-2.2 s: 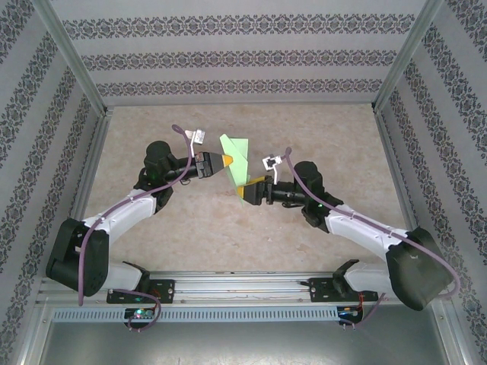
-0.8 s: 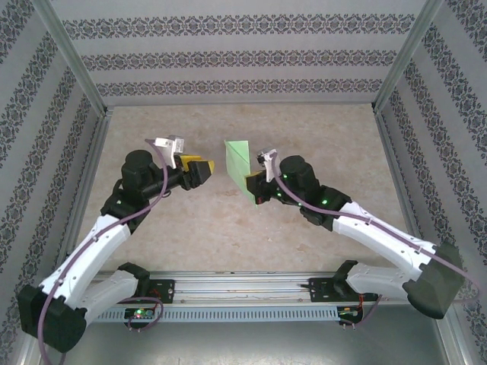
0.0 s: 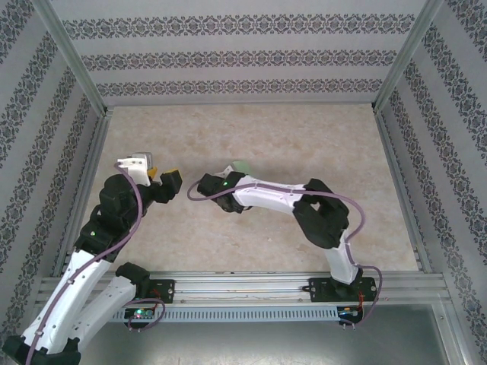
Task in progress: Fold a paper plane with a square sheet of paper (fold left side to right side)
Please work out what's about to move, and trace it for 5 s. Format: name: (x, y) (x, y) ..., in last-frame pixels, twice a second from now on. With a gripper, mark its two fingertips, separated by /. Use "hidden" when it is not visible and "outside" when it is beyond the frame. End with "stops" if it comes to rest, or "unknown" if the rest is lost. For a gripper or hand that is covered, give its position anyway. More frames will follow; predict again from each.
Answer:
light green folded paper: (247, 188) (251, 193) (252, 195) (252, 195) (252, 195) (252, 195) (253, 195) (256, 197) (258, 204) stops
robot's left gripper: (158, 169)/(178, 170) (167, 172)/(186, 174) (184, 176)/(203, 176) (200, 192)/(216, 186) (218, 196)/(234, 188) (230, 196)/(245, 188) (241, 190)/(250, 185) (252, 186)/(252, 186) (254, 196)/(254, 196) stops
robot's right gripper: (252, 188)/(253, 187) (249, 202)/(255, 197) (248, 197)/(268, 188) (276, 189)/(302, 189) (292, 192)/(313, 201) (286, 191)/(305, 200) (282, 187)/(301, 196) (275, 185)/(287, 191) (268, 193)/(280, 197) (260, 200)/(267, 201) (264, 196)/(266, 197)

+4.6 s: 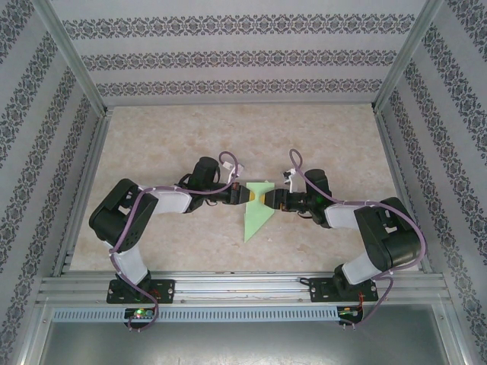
light green folded paper: (258, 205) (256, 205) (256, 205) (257, 204) (257, 203) (257, 204) (259, 205) (265, 207) (267, 206) stops
robot's left gripper: (254, 197)/(254, 197) (249, 197)/(252, 197) (229, 187)/(239, 191) (245, 213)/(256, 224) (246, 215)/(256, 228) (246, 214)/(253, 224) (248, 217)/(250, 220) (251, 222)/(251, 222) (260, 216)/(260, 216) (266, 221)/(266, 221) (269, 219)/(269, 219)
robot's right gripper: (261, 199)/(267, 200) (264, 196)/(264, 196) (266, 197)/(267, 197) (267, 194)/(267, 195) (267, 195)/(267, 196) (264, 194)/(264, 195) (264, 196)/(265, 196) (287, 185)/(293, 190) (294, 193)/(301, 198) (285, 197)/(292, 202) (280, 199)/(285, 204)

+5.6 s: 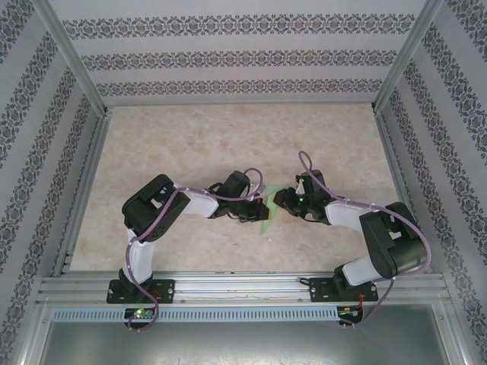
robot's left gripper: (270, 218)/(270, 218) (269, 218)/(270, 218) (265, 215)/(270, 213) (264, 206)/(268, 205) (266, 208)/(266, 208) stops

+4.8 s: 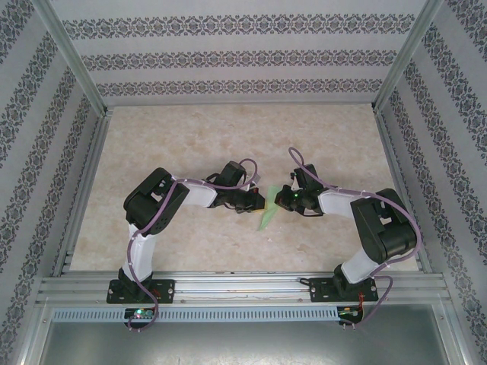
robot's left gripper: (265, 208)/(265, 208) (257, 198)/(261, 197) (264, 204)/(264, 204) (269, 213)/(269, 213) (264, 221)/(264, 221) stops

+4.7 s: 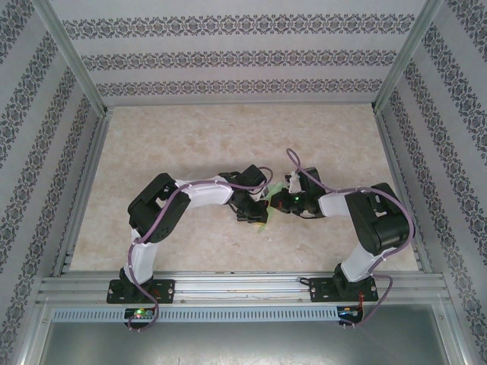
robot's left gripper: (264, 224)/(264, 224) (264, 224)/(264, 224) (264, 224)/(264, 224) (264, 224)/(264, 224) (264, 224)/(264, 224) (264, 224)/(264, 224) (264, 224)/(264, 224) (261, 222)/(262, 222) (257, 215)/(257, 215) (265, 223)/(265, 223) (265, 225)/(265, 225)
robot's right gripper: (270, 203)/(270, 204) (270, 203)/(271, 203) (274, 197)/(275, 197) (279, 187)/(279, 187) (286, 176)/(287, 177) (276, 194)/(276, 194) (269, 206)/(269, 207) (266, 208)/(266, 209) (263, 206)/(263, 206) stops

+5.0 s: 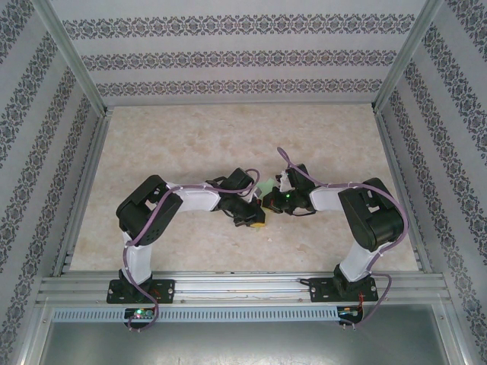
robot's left gripper: (265, 225)/(265, 225) (263, 226)/(263, 226) (263, 227)/(263, 227) (264, 227)/(264, 227) (263, 231)/(263, 231) (263, 236)/(263, 236) (262, 224)/(262, 224) (261, 222)/(261, 222) (261, 223)/(261, 223) (261, 223)/(261, 223) (266, 210)/(266, 210)
robot's right gripper: (262, 206)/(262, 207) (262, 206)/(262, 207) (262, 206)/(262, 207) (262, 206)/(262, 207) (262, 206)/(263, 207) (262, 206)/(262, 207) (262, 206)/(262, 207) (262, 206)/(262, 207) (264, 197)/(265, 198) stops

